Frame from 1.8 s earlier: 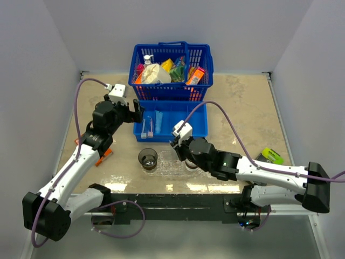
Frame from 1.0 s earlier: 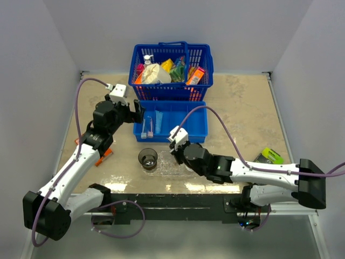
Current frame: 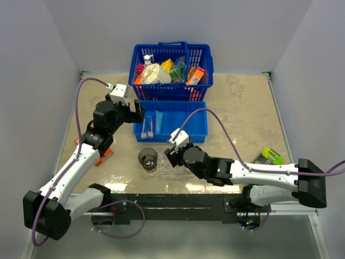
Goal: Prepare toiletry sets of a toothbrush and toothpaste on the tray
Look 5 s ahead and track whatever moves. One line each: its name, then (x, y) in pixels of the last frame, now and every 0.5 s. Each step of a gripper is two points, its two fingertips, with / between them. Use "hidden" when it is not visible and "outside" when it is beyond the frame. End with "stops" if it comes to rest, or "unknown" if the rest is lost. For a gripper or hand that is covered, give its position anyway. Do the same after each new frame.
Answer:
blue toothpaste tube: (158, 121) (158, 121) (158, 121) (158, 121) (158, 121) (158, 121) (158, 121) hidden hidden hidden (159, 113)
robot's left gripper: (127, 104)/(145, 108) (126, 104)/(145, 108) (132, 106)/(150, 112) (146, 114)/(159, 120) (158, 120)/(165, 124) (159, 121)/(167, 124) (157, 124)/(166, 128) (156, 124)/(166, 128) (161, 126)/(163, 127) (161, 119)/(163, 120) (157, 113)/(159, 114)
robot's right gripper: (166, 152)/(176, 143) (164, 145)/(177, 136) (188, 125)/(200, 121) (198, 126)/(208, 123) (204, 131)/(214, 128) (208, 132)/(219, 129) (210, 133)/(220, 130) (209, 133)/(220, 130) (209, 134)/(220, 131) (209, 134)/(220, 131) (206, 132)/(218, 129)

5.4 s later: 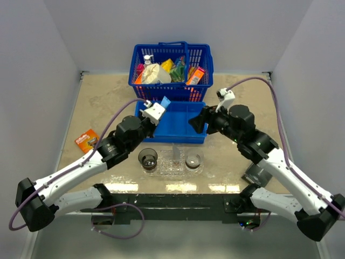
blue toothpaste tube: (160, 108) (163, 112) (163, 112) (167, 114) (168, 122) (166, 134) (165, 139) (165, 139) (169, 136) (178, 129) (167, 143)
robot's left gripper: (157, 116)/(159, 118) (160, 119)/(162, 121) (160, 119)/(162, 121) (158, 113)/(173, 129) (171, 122)/(177, 140) (178, 137)/(177, 147) (179, 142)/(178, 146) (179, 143)/(178, 147) (179, 142)/(178, 146) (154, 106)/(164, 120) (116, 97)/(134, 100)
robot's right gripper: (189, 121)/(201, 118) (163, 113)/(175, 111) (165, 108)/(169, 108) (171, 108)/(171, 108) (171, 113)/(171, 113) (166, 127)/(166, 127) (166, 129)/(168, 125) (168, 125)/(172, 117) (167, 125)/(167, 125) (183, 115)/(183, 115) (168, 132)/(168, 131)

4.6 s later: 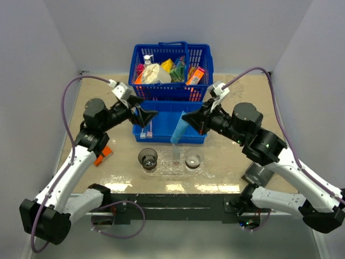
blue toothpaste tube: (180, 128) (165, 146) (164, 149) (164, 149) (165, 151) (167, 152) (168, 153) (168, 154) hidden hidden hidden
robot's left gripper: (144, 99)/(157, 111) (116, 99)/(135, 101) (117, 101)/(135, 102) (118, 102)/(136, 104) (118, 102)/(136, 104) (118, 103)/(136, 105) (119, 103)/(137, 106) stops
robot's right gripper: (183, 116)/(183, 116) (163, 136)/(163, 136) (162, 142)/(162, 142) (160, 142)/(160, 142) (161, 143)/(161, 143) (162, 144)/(162, 144) (164, 144)/(164, 144) (164, 145)/(164, 145) (164, 147)/(164, 147) (163, 149)/(165, 147) (160, 151)/(168, 145)

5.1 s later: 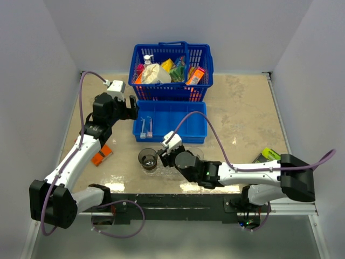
robot's left gripper: (121, 105)/(138, 107) (121, 105)/(139, 107) (121, 104)/(139, 107) (117, 103)/(135, 105) (113, 103)/(132, 103) (108, 102)/(128, 102) (108, 103)/(127, 103) (108, 103)/(128, 103) (108, 103)/(128, 103) (108, 103)/(128, 103) (115, 100)/(134, 102)
robot's right gripper: (158, 150)/(168, 143) (153, 148)/(165, 139) (160, 135)/(173, 125) (150, 133)/(160, 123) (148, 140)/(154, 131) (145, 139)/(150, 132) (147, 139)/(151, 132) (149, 138)/(151, 133) (150, 137)/(152, 134) (151, 132)/(153, 130) (161, 125)/(163, 123)

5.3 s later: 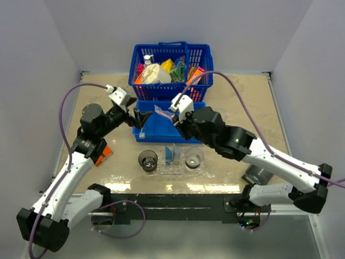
pink wrapped toothbrush: (165, 114) (171, 130) (172, 140) (173, 138) (172, 133) (172, 133) (172, 134) (187, 140) (194, 147) (189, 154) (186, 158)
robot's left gripper: (138, 99)/(152, 111) (172, 127)/(174, 147) (178, 142)/(178, 149) (178, 143)/(179, 145) (177, 137)/(177, 138) (177, 136)/(177, 138) (174, 128)/(179, 146) (150, 105)/(163, 121) (124, 99)/(144, 106) stops
robot's right gripper: (174, 123)/(176, 120) (182, 138)/(184, 135) (181, 142)/(183, 139) (180, 142)/(190, 131) (176, 131)/(188, 124) (175, 127)/(181, 124) (178, 126)/(179, 125) (204, 129)/(206, 128) (200, 144)/(202, 143) (193, 150)/(194, 149) (187, 154)/(188, 152)

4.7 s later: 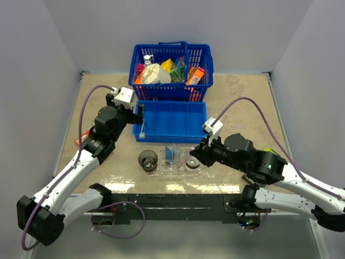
robot's right gripper: (191, 151)/(192, 150) (188, 152)/(189, 151) (188, 153)/(189, 151) (184, 155)/(186, 154) (184, 159)/(185, 157) (182, 161)/(183, 159) (181, 161)/(183, 160) (181, 161)/(183, 160) (182, 161)/(184, 160) (181, 163)/(186, 160) (180, 166)/(191, 158)

